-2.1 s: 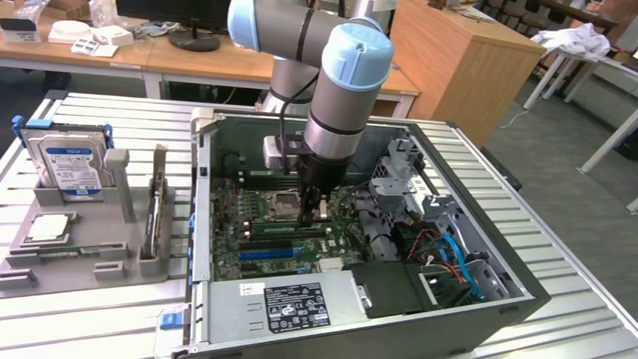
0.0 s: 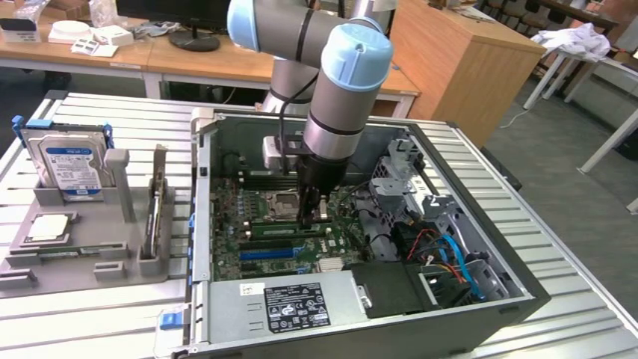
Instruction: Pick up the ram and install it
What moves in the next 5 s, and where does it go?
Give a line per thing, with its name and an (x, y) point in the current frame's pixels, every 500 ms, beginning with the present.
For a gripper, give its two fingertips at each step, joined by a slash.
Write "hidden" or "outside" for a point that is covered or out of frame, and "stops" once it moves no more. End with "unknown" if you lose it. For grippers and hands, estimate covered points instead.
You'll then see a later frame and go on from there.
gripper: (302, 222)/(303, 229) (303, 217)/(304, 224) (305, 211)/(307, 218) (307, 203)/(309, 210) (309, 196)/(311, 203) (312, 188)/(313, 195) (314, 180)/(316, 187) (316, 174)/(318, 181) stops

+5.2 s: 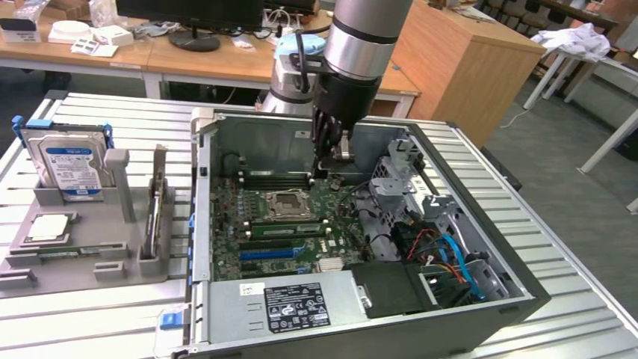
gripper: (317, 174)/(318, 178) (317, 176)/(317, 176) (317, 176)/(317, 176) (321, 176)/(321, 176) (330, 176)/(330, 176) (335, 176)/(335, 176) (340, 176)/(340, 177) (340, 176)/(340, 177) (340, 177)/(340, 178) (339, 180)/(339, 180) (338, 183)/(338, 183)

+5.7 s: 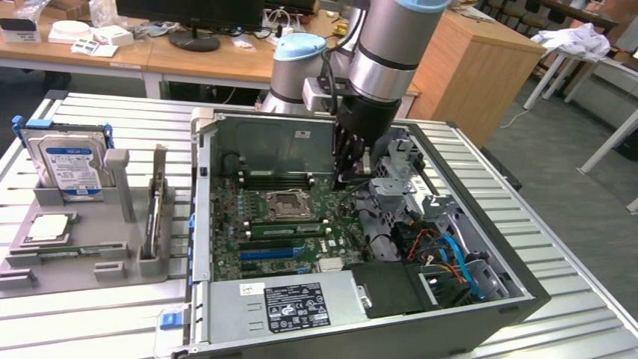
gripper: (336, 187)/(336, 188) (335, 190)/(335, 190) (334, 193)/(334, 193) (334, 195)/(334, 195) (333, 197)/(333, 197) (332, 199)/(332, 199) (331, 202)/(331, 202) (331, 203)/(331, 203) (330, 205)/(330, 205) stops

